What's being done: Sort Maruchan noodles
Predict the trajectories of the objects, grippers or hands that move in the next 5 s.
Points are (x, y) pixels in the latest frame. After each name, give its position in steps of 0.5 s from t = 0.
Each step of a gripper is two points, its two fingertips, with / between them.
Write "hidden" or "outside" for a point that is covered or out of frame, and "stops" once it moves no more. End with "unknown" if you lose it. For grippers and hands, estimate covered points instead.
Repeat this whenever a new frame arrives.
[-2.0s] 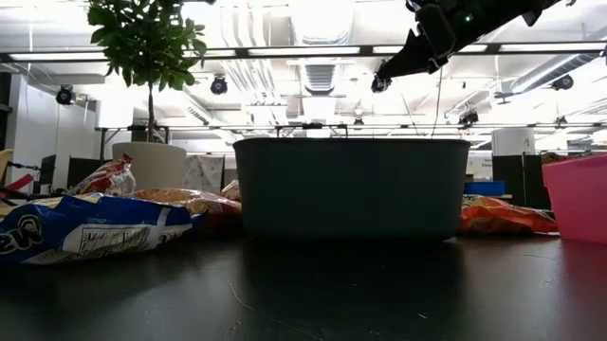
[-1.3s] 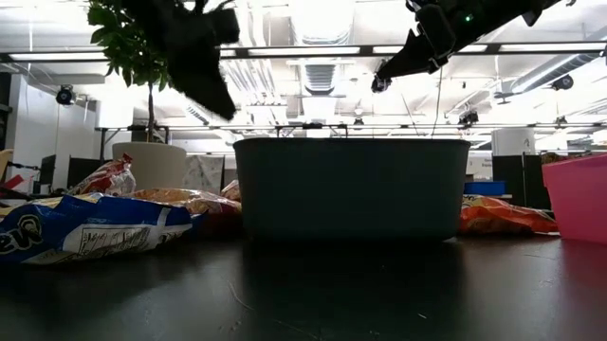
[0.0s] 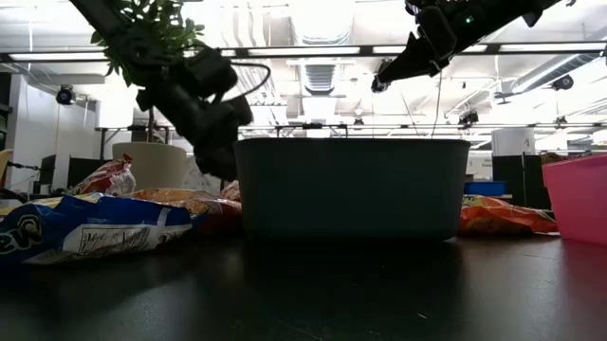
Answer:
red Maruchan noodle packet: (250, 203) (249, 208) (245, 191) (249, 209) (249, 209) (248, 209) (245, 202) (250, 154) (212, 49) (64, 138) (29, 166)
left gripper: (249, 201)/(262, 191) (245, 216)/(254, 208) (241, 170)/(248, 166) (242, 109)/(248, 103) (243, 161)/(253, 152) (253, 209)/(266, 199) (254, 205)/(262, 198) (253, 141)/(260, 135) (199, 30)/(207, 25) (37, 28)/(86, 23) (11, 65)/(65, 60)
right gripper: (379, 83)/(377, 78) (379, 83)/(377, 78) (379, 83)/(377, 78) (379, 83)/(377, 78) (380, 85)/(377, 79) (385, 92)/(382, 87) (391, 103)/(387, 98) (392, 105)/(388, 99) (389, 101)/(386, 96) (382, 93)/(379, 87) (380, 87)/(377, 81)

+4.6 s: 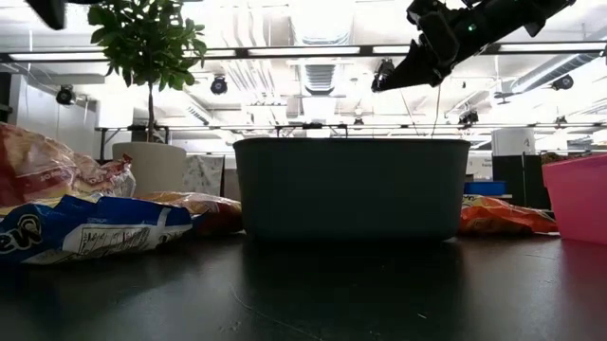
red Maruchan noodle packet: (29, 166) (29, 166) (29, 166) (29, 166) (28, 168) (27, 162) (24, 127) (22, 91) (12, 83) (6, 99) hidden
left gripper: (0, 33)/(59, 28) (14, 73)/(67, 68) (28, 112)/(75, 108) (37, 148)/(81, 144) (30, 166)/(79, 163) (22, 170)/(73, 168) (14, 119)/(48, 115) (5, 68)/(24, 62) outside outside outside
right gripper: (380, 91)/(377, 85) (379, 86)/(376, 81) stops

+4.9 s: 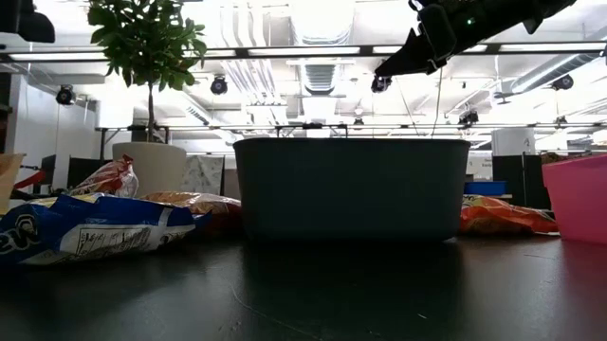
left gripper: outside outside outside outside (247, 70)/(251, 64) (250, 84)/(253, 79) (261, 94)/(264, 89) (278, 108)/(281, 103) (289, 123)/(293, 118) (294, 155)/(299, 149) (297, 187)/(302, 181)
right gripper: (377, 77)/(375, 72) (382, 99)/(378, 94) (386, 122)/(382, 116) (381, 154)/(375, 148) (364, 196)/(355, 188) (352, 207)/(343, 199) (349, 205)/(340, 198) (350, 208)/(341, 201) (347, 208)/(339, 202) (351, 186)/(343, 180) (350, 189)/(342, 183)

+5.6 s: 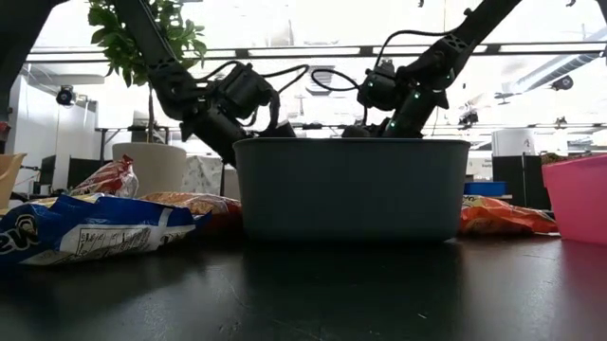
left gripper: (293, 212)/(299, 207) (288, 218)/(293, 213) (285, 221)/(290, 216) (285, 221)/(290, 216) (285, 221)/(290, 216) (285, 221)/(290, 216) (285, 221)/(290, 216) (285, 220)/(290, 215) (285, 218)/(291, 214) (291, 197)/(296, 192) (293, 154)/(298, 150)
right gripper: (360, 209)/(351, 203) (355, 211)/(346, 203) (351, 214)/(341, 204) (350, 218)/(340, 203) (339, 221)/(329, 200) (333, 221)/(323, 197) (330, 218)/(322, 199) (328, 214)/(322, 203) (327, 212)/(322, 204) (325, 196)/(320, 187) (331, 158)/(326, 149)

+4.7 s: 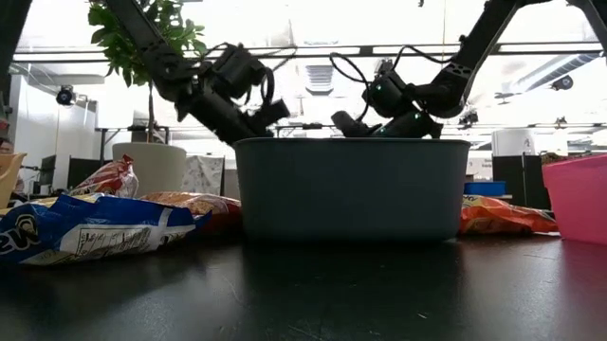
orange Maruchan noodle packet: hidden (335, 140) (343, 103) (358, 67) (400, 47) (486, 37) (553, 38) (574, 55) (598, 86) (589, 109) (580, 129)
left gripper: (294, 188)/(299, 183) (293, 138)/(297, 133) (297, 118)/(300, 112) (300, 104)/(303, 98) (300, 105)/(303, 99) (300, 105)/(303, 100) (299, 107)/(302, 101) stops
right gripper: (323, 189)/(319, 180) (335, 142)/(329, 134) (353, 101)/(347, 90) (371, 64)/(366, 52) (400, 43)/(392, 32) (483, 24)/(467, 16) (570, 20)/(548, 14) (590, 37)/(574, 31) (605, 66)/(595, 66) (605, 96)/(580, 96) (605, 123)/(566, 123)

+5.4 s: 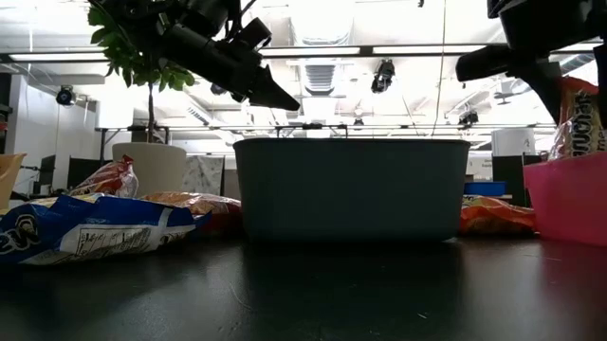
orange Maruchan noodle packet: (580, 136) (574, 149) stops
right gripper: (605, 131)/(562, 131) (590, 132)/(543, 135) (555, 88)/(520, 93) (503, 89)/(478, 91) (446, 100)/(431, 98) (390, 112)/(384, 106) (389, 121)/(383, 116) (387, 128)/(382, 123) (383, 124)/(378, 119) (375, 112)/(371, 106) (371, 98)/(367, 87)

